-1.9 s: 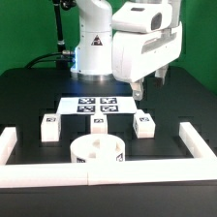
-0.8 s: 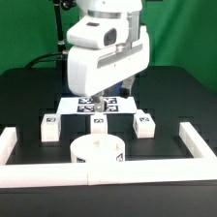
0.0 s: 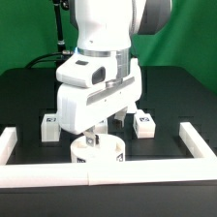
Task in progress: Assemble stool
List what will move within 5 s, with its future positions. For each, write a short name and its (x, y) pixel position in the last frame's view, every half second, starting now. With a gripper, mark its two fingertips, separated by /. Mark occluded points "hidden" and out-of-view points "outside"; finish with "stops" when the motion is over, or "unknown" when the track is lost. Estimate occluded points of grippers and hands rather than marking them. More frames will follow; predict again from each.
round white stool seat: (98, 151) (98, 151) (98, 151) (101, 150) (107, 150) (134, 150) (162, 150) (168, 150) stops
gripper: (95, 143)/(115, 130) (98, 148)/(117, 135) (102, 150)/(118, 140) (105, 148)/(115, 142) (107, 148)/(117, 141) (147, 151)/(154, 144) (169, 150)/(175, 143) (170, 151)/(176, 144) (167, 154)/(179, 140) (167, 155)/(179, 140) (167, 138)/(179, 124)

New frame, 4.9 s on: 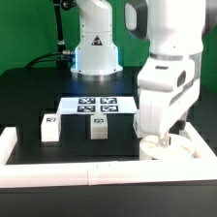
white stool leg with markers: (144, 124) (144, 124) (144, 124) (144, 124) (144, 124) (144, 124) (144, 124) (144, 124) (144, 124) (146, 124) (149, 121)
gripper: (167, 145)/(179, 131) (160, 126)/(177, 115) (157, 128)/(184, 120) (150, 128)/(181, 122) (138, 118)/(168, 115) (137, 117)/(167, 113) (134, 127)/(164, 123) (133, 125)/(163, 123) (133, 127)/(163, 125) (140, 128)/(159, 126) (142, 127)/(157, 126)

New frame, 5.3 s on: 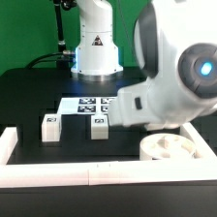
white stool leg with markers: (152, 117) (160, 108) (168, 102) (176, 103) (177, 109) (180, 114) (186, 119) (182, 129) (182, 130) stops
gripper: (146, 120)/(162, 118) (152, 111)/(169, 108) (165, 93)/(183, 90) (168, 98)/(187, 95) (167, 93)/(186, 91) (168, 105)/(186, 104) (175, 108)/(194, 106) (172, 118)/(190, 115) (171, 121)/(189, 118) (163, 122)/(196, 118) (163, 122)/(197, 118)

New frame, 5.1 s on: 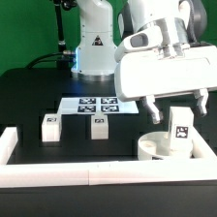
round white stool seat: (165, 149) (165, 149) (165, 149) (165, 149) (165, 149) (165, 149) (167, 149) (169, 149) stops
white stool leg with markers: (181, 131) (181, 131) (181, 131) (181, 131) (180, 131) (180, 131) (182, 130) (187, 130) (192, 131) (195, 132) (196, 132)
gripper: (163, 122)/(197, 118) (165, 121)/(201, 115) (161, 123)/(198, 116) (162, 121)/(198, 114) (158, 122)/(197, 119) (161, 127)/(200, 124) (173, 126)/(194, 126) (178, 127)/(197, 129) (186, 126)/(196, 131) (191, 125)/(195, 132) (199, 126)/(194, 132)

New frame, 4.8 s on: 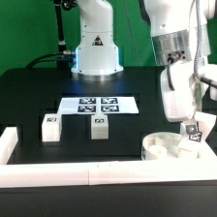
white stool leg with markers: (196, 132) (194, 132) (194, 132) (194, 132) (194, 132) (194, 132) (194, 132) (194, 132) (195, 132) (193, 133) (188, 134)
gripper: (197, 125)/(194, 132) (200, 122)/(196, 131) (199, 99)/outside (188, 105)/outside (182, 114)/outside (186, 126)/(215, 116) (186, 129)/(207, 118) (185, 134)/(208, 122) (190, 131)/(203, 125) (183, 130)/(203, 128) (179, 128)/(200, 130)

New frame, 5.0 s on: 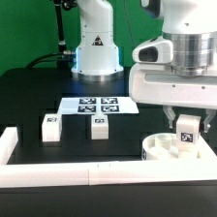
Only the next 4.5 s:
round white stool seat: (170, 150) (170, 149) (170, 149) (170, 148) (169, 149) (166, 149) stops
white stool leg with markers: (188, 134) (188, 133) (188, 133) (187, 132) (181, 132) (178, 131) stops
gripper: (179, 128)/(200, 130) (179, 126)/(195, 132) (187, 125)/(189, 131) (190, 125)/(188, 131) (199, 125)/(191, 130) (201, 121)/(193, 130) (197, 107)/(213, 113) (186, 108)/outside (174, 109)/(212, 107) (176, 111)/(212, 105)

